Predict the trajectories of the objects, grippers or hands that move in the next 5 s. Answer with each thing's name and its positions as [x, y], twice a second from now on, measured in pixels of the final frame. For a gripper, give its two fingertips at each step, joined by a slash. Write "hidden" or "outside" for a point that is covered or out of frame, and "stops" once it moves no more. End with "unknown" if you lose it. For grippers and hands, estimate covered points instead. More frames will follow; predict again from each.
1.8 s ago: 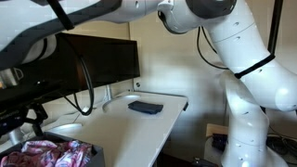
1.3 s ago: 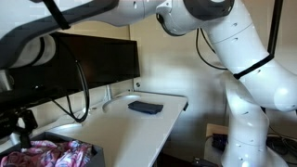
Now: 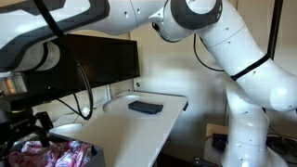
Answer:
gripper: [46, 147]/outside [57, 148]/outside [64, 156]/outside [71, 163]/outside [68, 153]/outside [58, 138]/[23, 158] [47, 137]/[8, 156] [45, 139]/[7, 158] [42, 140]/[3, 159] [42, 140]/[3, 159] [55, 153]/outside

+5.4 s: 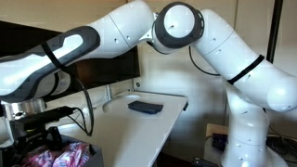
gripper: [53, 158]/outside [42, 150]/outside [38, 140]/outside [46, 139]/[6, 160] [58, 134]/[18, 154] [64, 126]/[24, 145] [67, 125]/[27, 145] [67, 125]/[27, 145] [67, 125]/[27, 145] [61, 128]/[19, 149] [53, 137]/[10, 159]

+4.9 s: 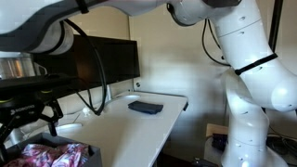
pink floral garment: [50, 159] [50, 159] [50, 159] [51, 159] [51, 160] [49, 160] [47, 161] [38, 151] [29, 141] [21, 131] [20, 110]
gripper: [53, 136]/[9, 157] [57, 140]/[16, 162] [65, 144]/[28, 165] [77, 151]/outside [77, 159]/outside [70, 165]/outside outside [33, 157]/[25, 161] [13, 133]/[3, 136] outside outside

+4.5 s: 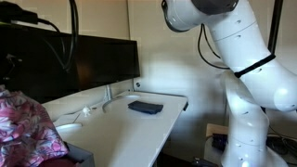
pink floral garment: [21, 132] [20, 111] [19, 90] [26, 72] [33, 54] [46, 43] [68, 38] [81, 37] [94, 82] [107, 129] [111, 145]
gripper: outside outside outside [12, 11]/[3, 10] [26, 3]/[19, 1] outside outside outside outside outside [63, 3]/outside

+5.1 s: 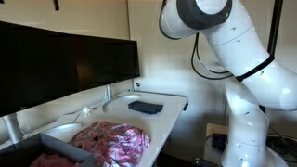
gripper: [56, 9]/[6, 3] [36, 41]/outside [25, 59]/outside [26, 66]/outside [35, 83]/outside [36, 94]/outside [46, 86]/outside [76, 67]/[37, 84] [99, 60]/[73, 74] [103, 58]/[82, 72] [102, 60]/[80, 75]

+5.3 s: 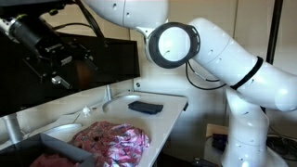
gripper: [96, 69]/[73, 87] [72, 102]/[38, 132] [67, 119]/[32, 149] [62, 130]/[25, 163] [52, 141]/outside [48, 142]/outside [42, 145]/outside [47, 140]/[11, 165] [51, 145]/outside [53, 150]/outside [53, 154]/outside

